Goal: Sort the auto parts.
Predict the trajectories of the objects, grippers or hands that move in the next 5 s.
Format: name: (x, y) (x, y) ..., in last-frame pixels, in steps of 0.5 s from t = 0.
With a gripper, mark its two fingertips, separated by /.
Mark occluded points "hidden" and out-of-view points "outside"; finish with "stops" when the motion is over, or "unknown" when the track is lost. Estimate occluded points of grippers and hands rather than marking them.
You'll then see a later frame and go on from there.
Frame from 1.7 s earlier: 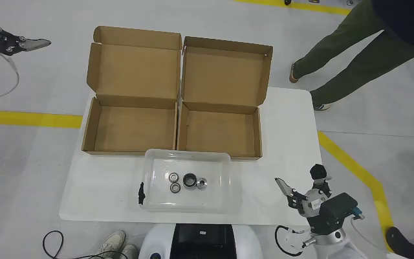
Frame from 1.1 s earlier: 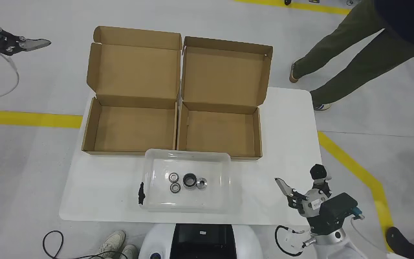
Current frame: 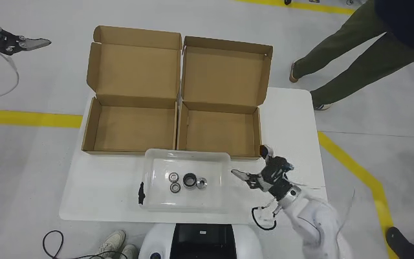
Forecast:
large dark metal cylinder: (190, 181) (190, 181) (190, 181) (190, 181) (190, 181) hidden hidden hidden (179, 172) (178, 169) (176, 164)
robot's right gripper: (231, 173)/(261, 145) (204, 191)/(224, 152) (197, 195)/(215, 155) (195, 197)/(211, 156) (178, 204)/(186, 161) (181, 199)/(189, 163) (184, 196)/(191, 165) (184, 187)/(187, 174) (178, 184)/(181, 171) (174, 177)/(178, 160) (170, 172)/(175, 152)

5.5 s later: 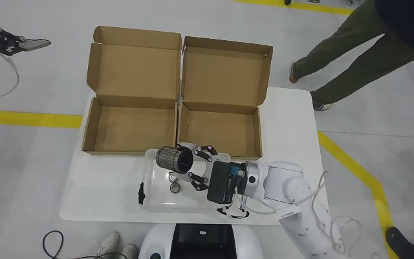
large dark metal cylinder: (174, 159) (174, 153) (182, 131) (193, 113) (193, 118) (192, 123) stops
robot's right gripper: (170, 172)/(175, 152) (170, 171)/(175, 151) (180, 142)/(187, 118) (205, 119)/(213, 91) (185, 127)/(193, 109) (184, 132)/(192, 119) stops

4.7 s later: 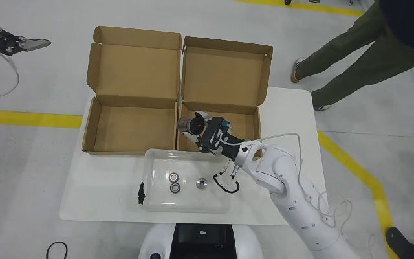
large dark metal cylinder: (191, 125) (191, 125) (191, 125) (197, 126) (201, 129) (200, 131) (199, 132) stops
robot's right gripper: (184, 132)/(192, 119) (184, 132)/(192, 119) (184, 132)/(192, 119) (188, 132)/(196, 120) (198, 134)/(205, 125) (196, 130)/(204, 123) (192, 133)/(203, 122) (182, 139)/(205, 110) (185, 163)/(205, 124) (183, 174)/(201, 133) (183, 174)/(201, 133)

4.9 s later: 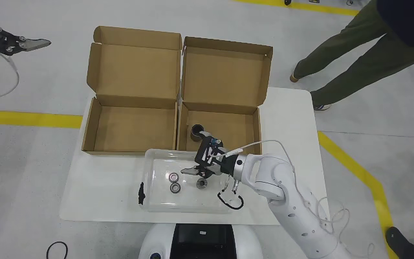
small silver metal cylinder: (202, 183) hidden hidden hidden hidden hidden hidden (190, 179) (182, 166) (185, 146) (195, 133)
robot's right gripper: (183, 174)/(201, 133) (183, 174)/(201, 133) (185, 182)/(199, 139) (188, 200)/(197, 161) (193, 197)/(201, 168) (196, 198)/(203, 172) (197, 191)/(200, 179) (190, 183)/(192, 177) (179, 170)/(181, 163) (183, 152)/(185, 144) (196, 135)/(199, 127)

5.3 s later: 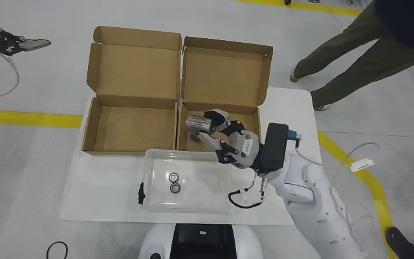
small silver metal cylinder: (201, 125) (196, 136) (192, 151) (202, 147) (214, 137) (219, 133) (219, 134) hidden hidden (219, 135) (219, 135)
robot's right gripper: (199, 131)/(202, 123) (195, 141)/(198, 133) (188, 156)/(190, 150) (199, 147)/(203, 142) (208, 136)/(212, 132) (214, 132)/(218, 129) (214, 132)/(219, 128) (206, 136)/(220, 125) (199, 144)/(218, 122) (181, 173)/(198, 141) (167, 191)/(184, 153)

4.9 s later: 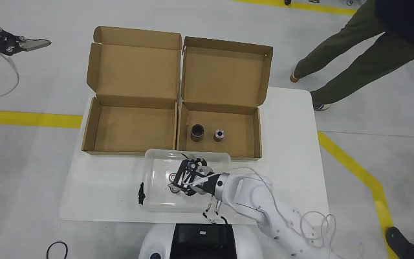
small silver ball bearing: (173, 177) hidden hidden hidden hidden hidden hidden hidden hidden (151, 172) (152, 165)
robot's right gripper: (170, 189)/(185, 154) (166, 192)/(185, 151) (166, 192)/(185, 151) (163, 206)/(175, 164) (166, 199)/(173, 171) (167, 190)/(174, 172) (164, 186)/(173, 168) (167, 185)/(174, 170) (166, 179)/(168, 175) (152, 179)/(155, 174) (145, 167)/(149, 161)

